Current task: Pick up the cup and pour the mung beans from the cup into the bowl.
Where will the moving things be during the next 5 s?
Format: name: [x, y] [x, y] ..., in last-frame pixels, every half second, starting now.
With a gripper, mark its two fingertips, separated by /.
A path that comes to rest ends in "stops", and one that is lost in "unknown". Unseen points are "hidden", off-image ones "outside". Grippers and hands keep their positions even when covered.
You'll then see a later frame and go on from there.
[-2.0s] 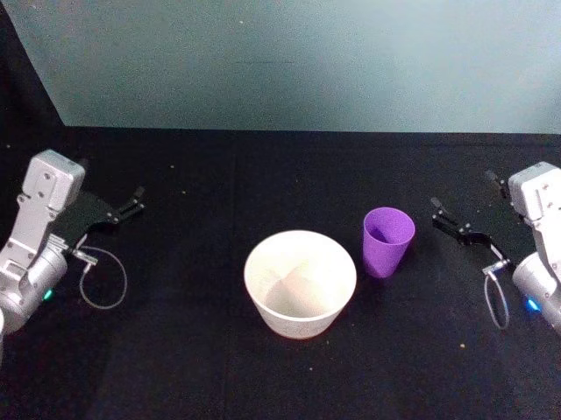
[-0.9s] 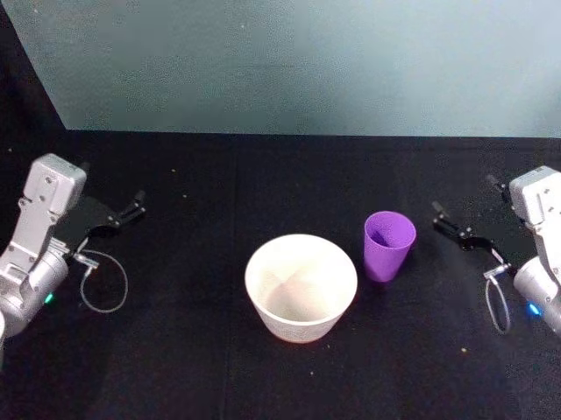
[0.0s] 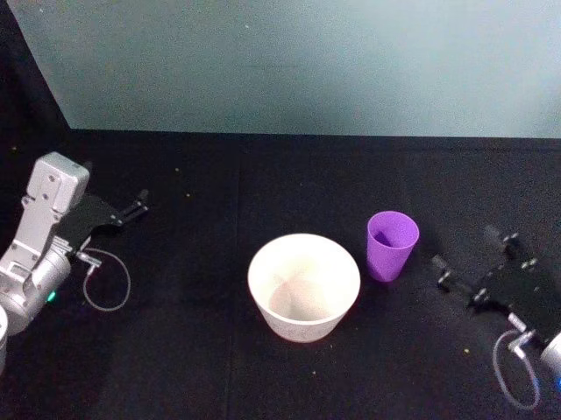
purple cup: [387, 242] [387, 242] [388, 242] [389, 242] [404, 221] [419, 199] [436, 178] [457, 157] stops
robot's right gripper: [423, 260]/[471, 229] [376, 264]/[420, 233] [355, 245]/[397, 217] [350, 240]/[392, 214] [353, 237]/[387, 216] [364, 215]/[397, 195] [401, 163]/[438, 139] [416, 146]/[454, 122] stops

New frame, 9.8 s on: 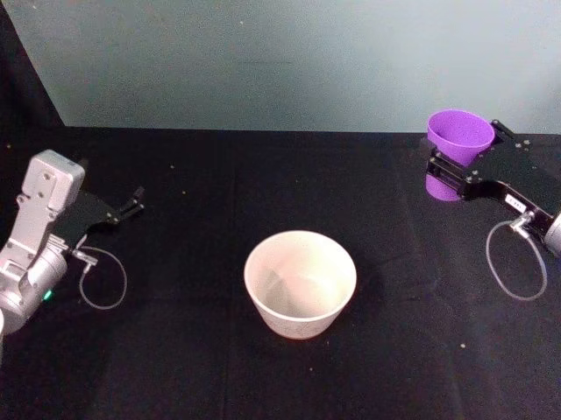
purple cup: [455, 155] [454, 157] [454, 164] [451, 195] [448, 225] [407, 234] [386, 234] [383, 230] [374, 224] [369, 230] [367, 235]
green mung beans: hidden hidden hidden hidden [451, 237] [418, 240] [397, 238] hidden [363, 237] [346, 254] [317, 284]
robot's right gripper: [414, 148]/[452, 124] [414, 148]/[452, 124] [414, 148]/[452, 124] [428, 174]/[466, 149] [407, 226]/[442, 191] [376, 247]/[398, 203] [358, 252]/[365, 208] [356, 246]/[353, 207] [348, 240]/[340, 203] [342, 242]/[331, 208] [342, 246]/[328, 214]

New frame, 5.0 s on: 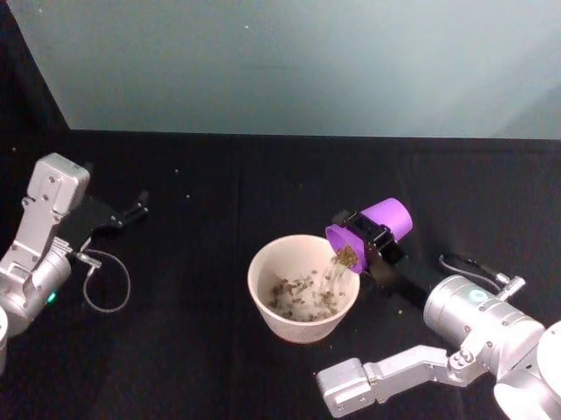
purple cup: [367, 235] [367, 237] [380, 228] [393, 218] [406, 208] [427, 221] [425, 234] [410, 245] [400, 254] [399, 257] [399, 259]
green mung beans: [317, 284] [303, 297] [302, 296] stops
robot's right gripper: [342, 246]/[328, 214] [343, 249]/[327, 219] [348, 241]/[329, 215] [348, 235]/[324, 214] [374, 220]/[381, 181] [396, 224]/[431, 189] [388, 242]/[422, 218] [372, 241]/[405, 218] [365, 248]/[397, 225] [363, 250]/[401, 223] [361, 250]/[405, 219]

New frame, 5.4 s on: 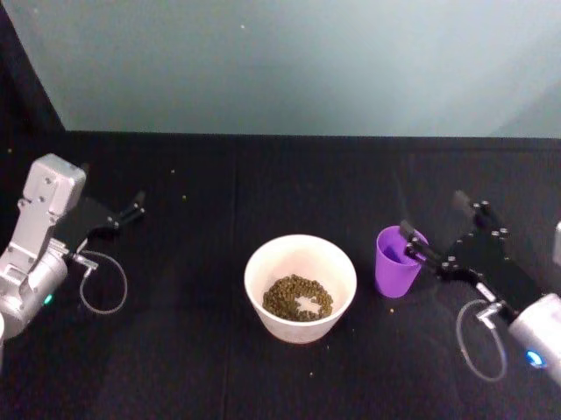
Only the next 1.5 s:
robot's right gripper: [394, 223]/[446, 193] [495, 216]/outside [506, 219]/outside [506, 219]/outside

